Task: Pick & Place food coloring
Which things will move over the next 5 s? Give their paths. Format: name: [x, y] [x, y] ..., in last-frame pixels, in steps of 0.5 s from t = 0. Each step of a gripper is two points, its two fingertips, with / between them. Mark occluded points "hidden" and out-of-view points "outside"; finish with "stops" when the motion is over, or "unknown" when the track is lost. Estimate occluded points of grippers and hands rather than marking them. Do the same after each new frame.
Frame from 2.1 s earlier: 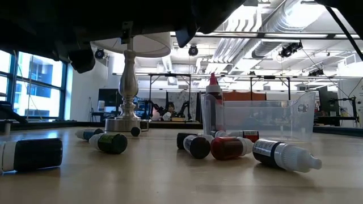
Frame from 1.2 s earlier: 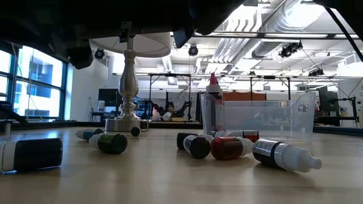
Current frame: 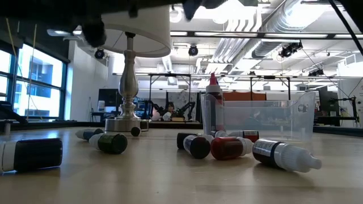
large bottle with blue tip: hidden hidden hidden hidden hidden hidden hidden hidden [96, 40] [212, 42] [214, 53]
robot's left gripper: [104, 24]/[101, 18] [104, 24]/[102, 18] [100, 21]/[96, 13] outside outside outside outside outside outside [214, 17]/[214, 15] [220, 16]/[221, 14]
robot's right gripper: outside outside outside outside outside outside outside outside outside [286, 27]/[280, 29] [288, 71]/[285, 74]

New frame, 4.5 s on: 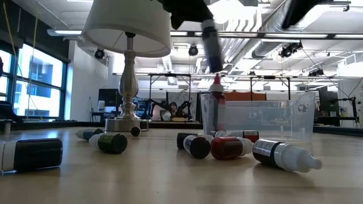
table lamp with white shade: [127, 65] [129, 65] [131, 65] [132, 65] stops
clear plastic bin: [258, 118] [258, 118] [258, 118] [256, 118] [253, 118] [249, 118] stops
large bottle with blue tip: [212, 42] [214, 53] [216, 65] [215, 77] [212, 90] [209, 103] stops
robot's left gripper: [214, 17]/[214, 15] [220, 16]/[221, 14] [221, 49]/[222, 48] [224, 63]/[225, 62] [220, 79]/[221, 78] [214, 87]/[217, 86] [222, 61]/[225, 58] outside outside [78, 21]/[74, 16] [77, 28]/[73, 23]
robot's right gripper: [286, 27]/[280, 29] [288, 71]/[285, 74] [284, 52]/[280, 58] [281, 44]/[276, 51] [280, 37]/[275, 45] [280, 36]/[275, 44] [278, 36]/[273, 44] [281, 33]/[275, 42] outside outside/[78, 5] outside

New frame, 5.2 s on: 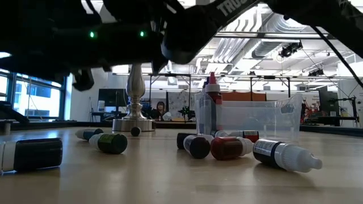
large dark bottle with maroon tip: hidden hidden hidden [63, 36] [161, 32] [219, 61] [215, 92] [202, 107] stops
robot's left gripper: [77, 28]/[73, 23] [77, 27]/[73, 23] [77, 27]/[73, 23] [75, 28]/[71, 23] [74, 28]/[70, 23] [77, 28]/[73, 23] [81, 26]/[79, 22] [81, 26]/[79, 22] [81, 26]/[79, 22] [80, 26]/[78, 21] [80, 22]/[78, 17]
robot's right gripper: outside outside outside [12, 9]/[16, 12] outside [217, 26]/[218, 27] [215, 80]/[215, 80] [208, 90]/[212, 91] [206, 31]/[209, 34] [259, 5]/[253, 32] [302, 57]/[301, 76]

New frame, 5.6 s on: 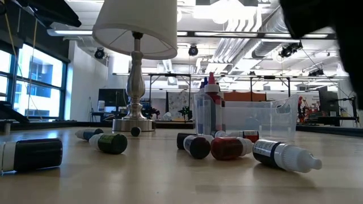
small dark dropper bottle: hidden hidden [361, 152] [265, 74] [245, 98] [248, 118] [249, 130] [249, 130] [249, 130] hidden hidden
robot's left gripper: [81, 23]/[78, 17] [81, 23]/[79, 17] [82, 23]/[79, 17] [82, 23]/[80, 17] [82, 23]/[80, 18] [73, 36]/[70, 31] [67, 69]/[60, 67] [73, 86]/[64, 86] [90, 93]/[85, 92] [101, 98]/[97, 98] [103, 99]/[99, 98]
robot's right gripper: [358, 92]/[361, 109] outside outside [264, 80]/[267, 80] [249, 104]/[252, 103] [244, 112]/[248, 110] [244, 98]/[249, 98] [222, 39]/[221, 50] [240, 119]/[237, 114] [246, 144]/[243, 136] [251, 146]/[249, 143]

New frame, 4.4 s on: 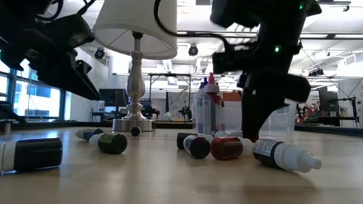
small red dropper bottle: [243, 137] [244, 137] [246, 112] [248, 104] [249, 117] [250, 123] [251, 128] stops
small teal-label dropper bottle: [90, 135] [90, 135] [90, 135] [90, 135] [92, 133] [97, 127] [103, 121] [190, 29] [251, 62] [256, 93] [254, 130]
robot's left gripper: [100, 97]/[96, 97] [103, 99]/[99, 98] [101, 99]/[97, 98] [100, 99]/[95, 98] [91, 110]/[83, 109] [93, 134]/[77, 136] [98, 132]/[93, 132] [191, 38]/[190, 35] [248, 66]/[250, 67] [253, 92]/[256, 95] [231, 53]/[234, 54]
robot's right gripper: [246, 141]/[243, 133] [250, 148]/[247, 142] [244, 87]/[245, 86] [251, 116]/[252, 114] [248, 116]/[251, 113] [243, 67]/[242, 70] [262, 53]/[258, 60] [273, 25]/[267, 40] [346, 87]/[338, 103] [352, 89]/[344, 106] [342, 85]/[335, 102]

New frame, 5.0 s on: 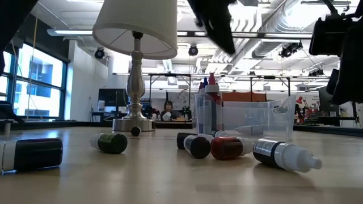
small dark dropper bottle: [136, 131] [136, 131] [136, 131] [136, 131] [135, 131] [134, 131] [133, 131] [133, 129] [195, 52] [223, 74] [246, 104]
robot's left gripper: [231, 53]/[234, 54] outside [146, 64]/[145, 59] [137, 105]/[141, 103] [137, 118]/[144, 117] [134, 125]/[141, 124] [134, 137]/[141, 137] [141, 131]/[144, 131] [204, 54]/[207, 50] [246, 63]/[250, 61] [247, 83]/[254, 82]
robot's right gripper: [342, 85]/[335, 102] [318, 59]/[309, 78] [297, 58]/[293, 75] [296, 56]/[292, 73] [297, 55]/[291, 71] [297, 55]/[291, 71] [297, 55]/[291, 71] [296, 55]/[290, 71] [296, 55]/[290, 71] [296, 55]/[290, 71] [299, 55]/[292, 71]

